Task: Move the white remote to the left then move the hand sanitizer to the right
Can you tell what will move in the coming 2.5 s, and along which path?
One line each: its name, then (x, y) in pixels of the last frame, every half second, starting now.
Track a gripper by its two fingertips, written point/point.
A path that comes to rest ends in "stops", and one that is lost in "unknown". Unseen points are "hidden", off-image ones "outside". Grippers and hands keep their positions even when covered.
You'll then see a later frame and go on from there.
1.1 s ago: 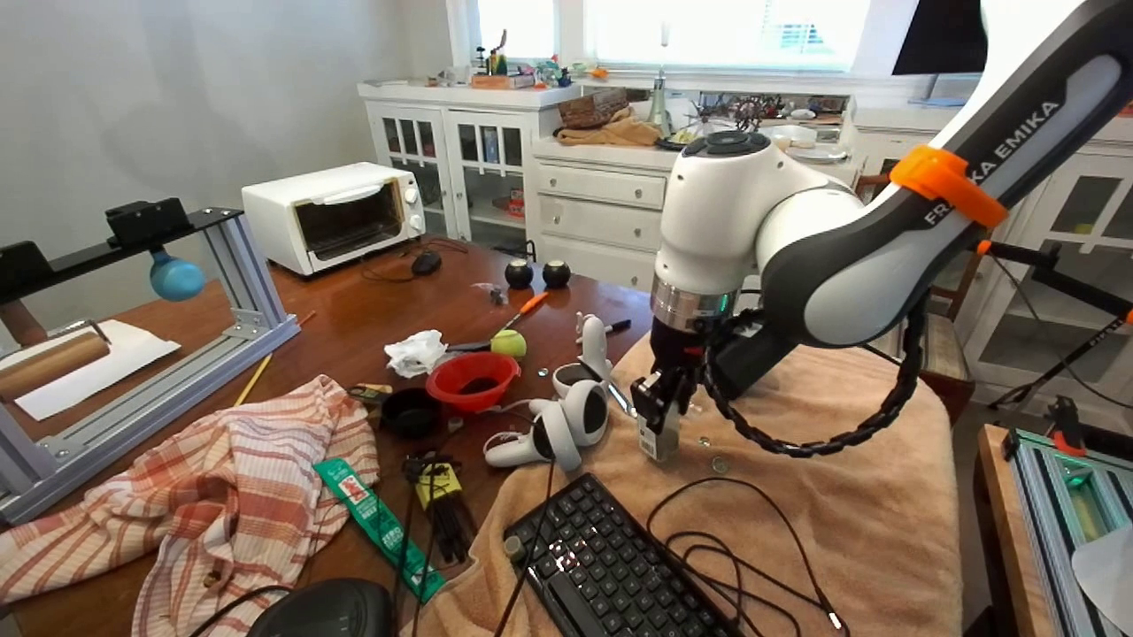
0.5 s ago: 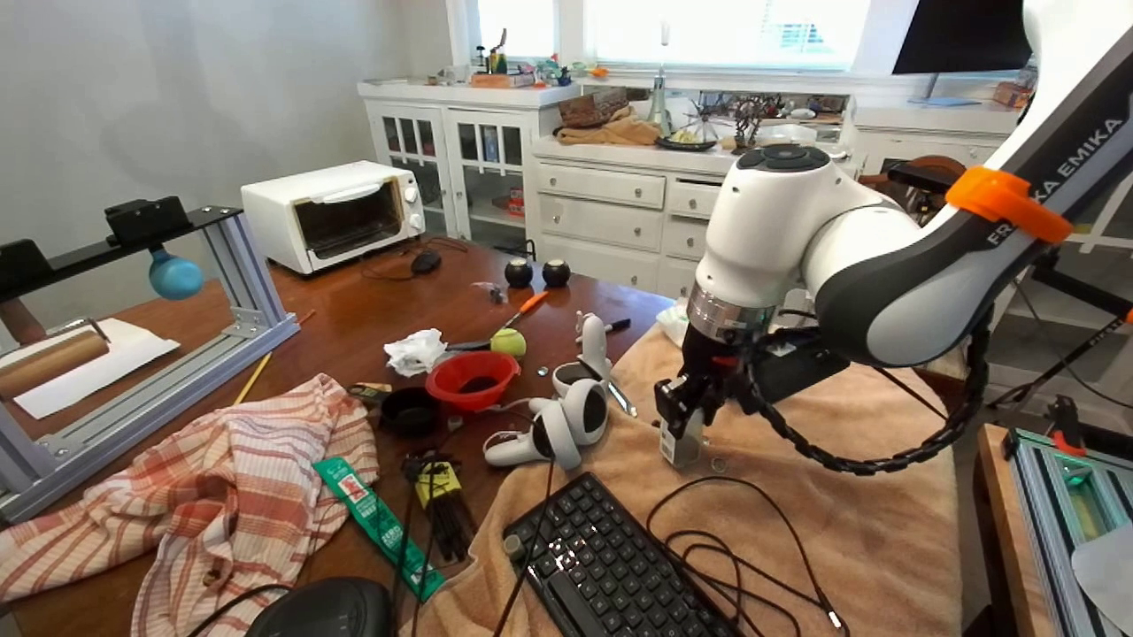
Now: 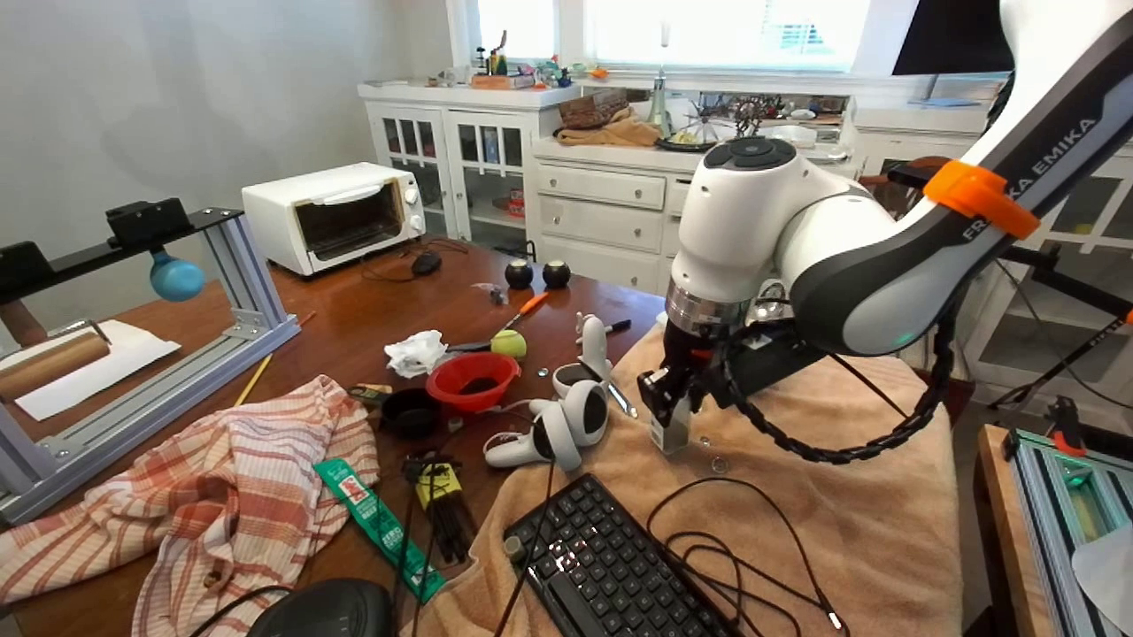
white remote: (671, 426) (656, 432) (649, 430) stops
gripper: (688, 408)/(662, 421) (669, 412)/(645, 428) stops

